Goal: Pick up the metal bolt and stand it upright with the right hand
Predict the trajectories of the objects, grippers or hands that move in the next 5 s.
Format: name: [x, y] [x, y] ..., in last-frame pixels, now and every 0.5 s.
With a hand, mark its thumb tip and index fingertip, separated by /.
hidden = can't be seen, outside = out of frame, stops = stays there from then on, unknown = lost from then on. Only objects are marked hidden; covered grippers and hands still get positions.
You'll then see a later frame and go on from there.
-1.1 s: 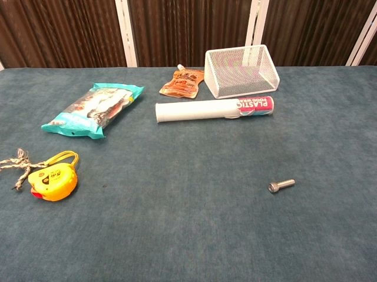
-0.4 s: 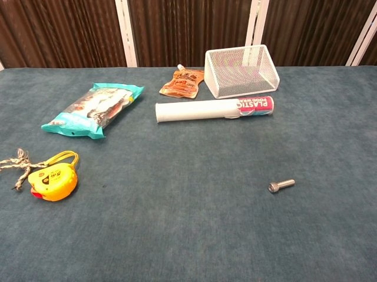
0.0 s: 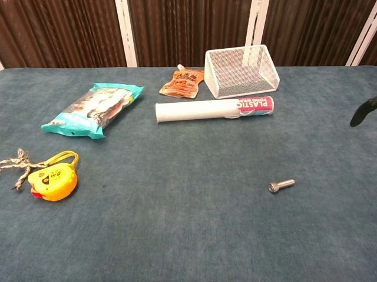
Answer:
metal bolt: [281, 186] [281, 186] [281, 186] [281, 186] [279, 184] [279, 182] [284, 180] [288, 168] [299, 155] [310, 151] [311, 157]
right robot hand: [376, 162]/[352, 125] [323, 178]/[306, 155] [297, 186]/[286, 170] [293, 190]/[283, 176] [286, 187]/[279, 178] [284, 183]/[281, 178] [290, 182]/[289, 174] [294, 171]/[294, 162] [305, 157]/[304, 148] [317, 152]/[313, 144] [318, 156]/[314, 150]

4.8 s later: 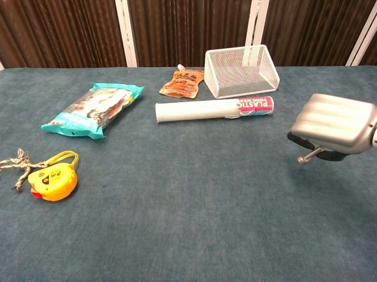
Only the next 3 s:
right robot hand: [318, 155]/[313, 148] [319, 158]/[315, 152] [316, 160]/[313, 155] [314, 157]/[295, 148] [330, 151]/[286, 119] [369, 127]/[319, 69] outside

